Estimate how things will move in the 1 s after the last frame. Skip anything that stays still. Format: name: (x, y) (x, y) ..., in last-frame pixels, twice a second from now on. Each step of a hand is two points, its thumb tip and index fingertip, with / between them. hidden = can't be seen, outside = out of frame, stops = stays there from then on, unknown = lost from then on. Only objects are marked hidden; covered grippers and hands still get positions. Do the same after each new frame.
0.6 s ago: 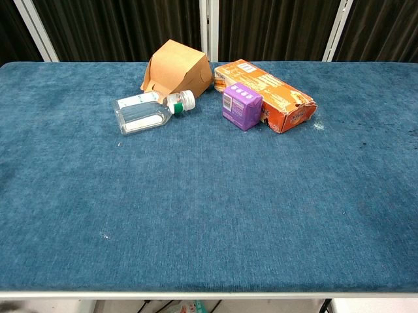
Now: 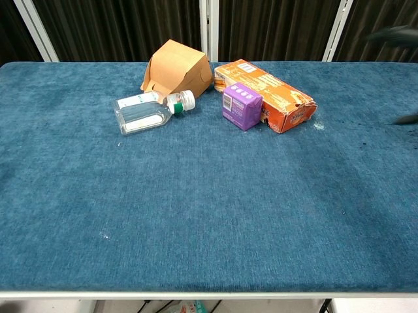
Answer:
robot hand: (394, 123)/(364, 40) (283, 107)/(258, 55) (247, 112)/(229, 88)

